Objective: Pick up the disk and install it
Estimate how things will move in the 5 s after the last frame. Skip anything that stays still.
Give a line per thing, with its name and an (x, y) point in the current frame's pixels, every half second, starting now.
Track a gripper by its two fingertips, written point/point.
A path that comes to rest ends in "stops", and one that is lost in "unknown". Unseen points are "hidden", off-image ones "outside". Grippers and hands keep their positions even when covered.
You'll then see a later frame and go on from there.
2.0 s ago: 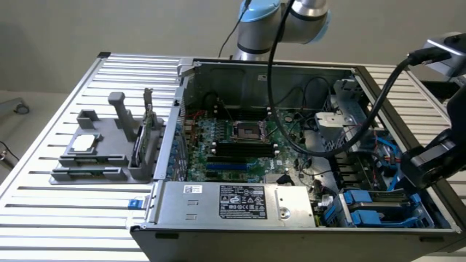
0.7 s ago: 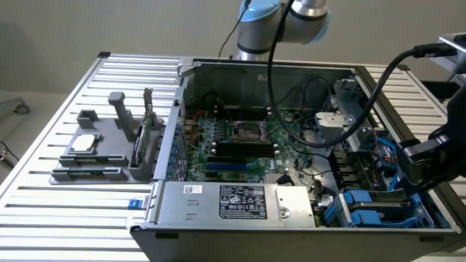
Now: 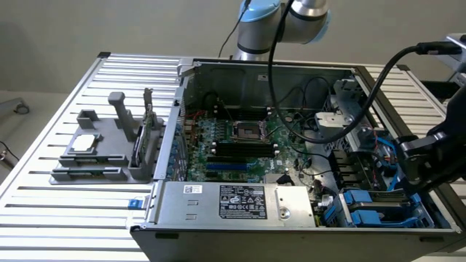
gripper: (413, 191)/(404, 191) (414, 192)/(404, 191) (415, 193)/(404, 191) (415, 194)/(405, 192) (416, 195)/(405, 192) (416, 196)/(405, 192) (416, 198)/(405, 193) (415, 199)/(405, 194) (412, 202)/(402, 197) (409, 204)/(400, 198) (407, 204)/(398, 197)

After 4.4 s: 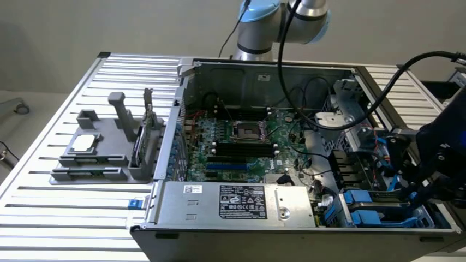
gripper: (410, 204)/(400, 198) (408, 204)/(398, 198) (406, 202)/(396, 196) (404, 200)/(395, 193) (406, 198)/(397, 191) (407, 196)/(399, 190) (407, 196)/(399, 189) (405, 194)/(397, 187) (404, 191)/(396, 184) (404, 188)/(396, 182) (407, 187)/(400, 180)

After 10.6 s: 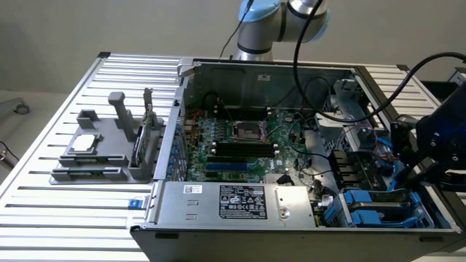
gripper: (405, 185)/(397, 179) (404, 184)/(396, 178) (403, 184)/(395, 178) (404, 184)/(396, 178) (406, 185)/(393, 176) (408, 184)/(395, 174) (409, 185)/(396, 175) (411, 188)/(398, 178) (414, 193)/(401, 182) (417, 199)/(404, 188) (418, 202)/(404, 191)

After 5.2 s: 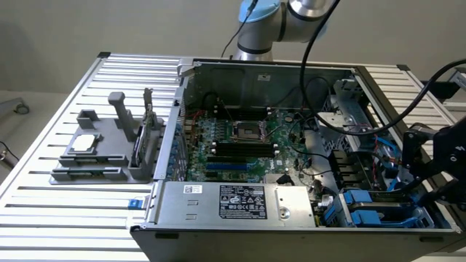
gripper: (417, 202)/(403, 191) (416, 202)/(402, 190) (414, 202)/(401, 190) (412, 201)/(400, 190) (411, 201)/(399, 189) (411, 200)/(399, 188) (411, 199)/(399, 187) (412, 199)/(400, 187) (412, 199)/(401, 188) (409, 195)/(405, 191) (408, 195)/(404, 191)

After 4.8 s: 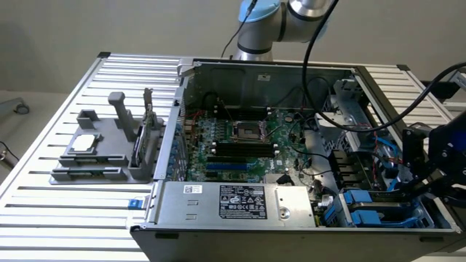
gripper: (408, 195)/(405, 191) (406, 195)/(402, 191) (401, 194)/(397, 190) (399, 194)/(395, 190) (396, 194)/(392, 190) (392, 193)/(389, 189) (389, 192)/(386, 188) (387, 192)/(384, 187) stops

